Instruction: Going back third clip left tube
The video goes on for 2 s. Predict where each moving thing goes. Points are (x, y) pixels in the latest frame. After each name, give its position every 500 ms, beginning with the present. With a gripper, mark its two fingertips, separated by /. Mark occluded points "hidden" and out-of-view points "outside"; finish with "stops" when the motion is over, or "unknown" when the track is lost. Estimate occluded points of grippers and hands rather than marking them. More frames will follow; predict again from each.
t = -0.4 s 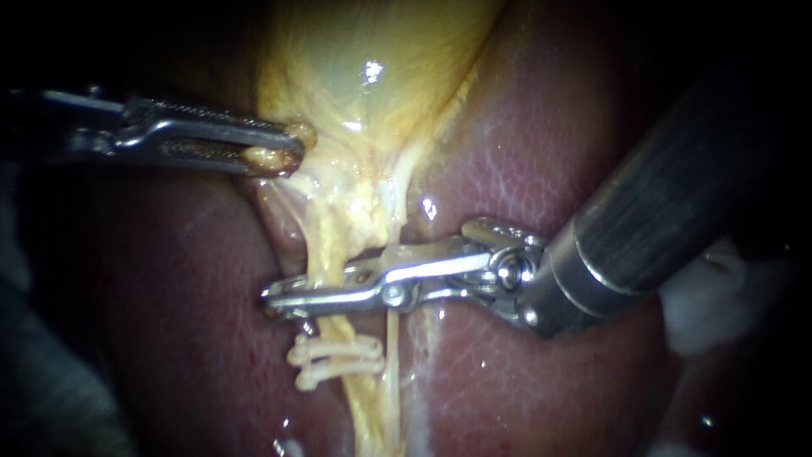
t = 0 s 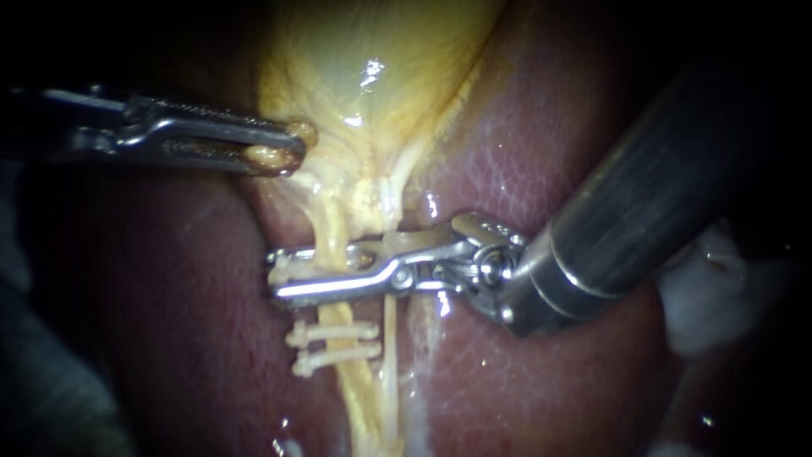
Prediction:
white surgical clip: (313, 274) (321, 281) (320, 281) (332, 287) (340, 291)
white surgical clip: (332, 334) (337, 338) (337, 338) (349, 341) (357, 343)
white surgical clip: (336, 358) (343, 362) (343, 361) (353, 364) (359, 367)
yellow gallbladder with ducts: (372, 105) (370, 107) (370, 107) (382, 107) (388, 107)
left gripper: (304, 142)/(298, 164) (302, 142)/(296, 164) (301, 142)/(294, 164) (328, 148)/(321, 169) (345, 151)/(337, 173)
right gripper: (270, 259)/(274, 293) (384, 240)/(379, 310) (487, 211)/(485, 294) (490, 213)/(489, 298) (492, 215)/(491, 300)

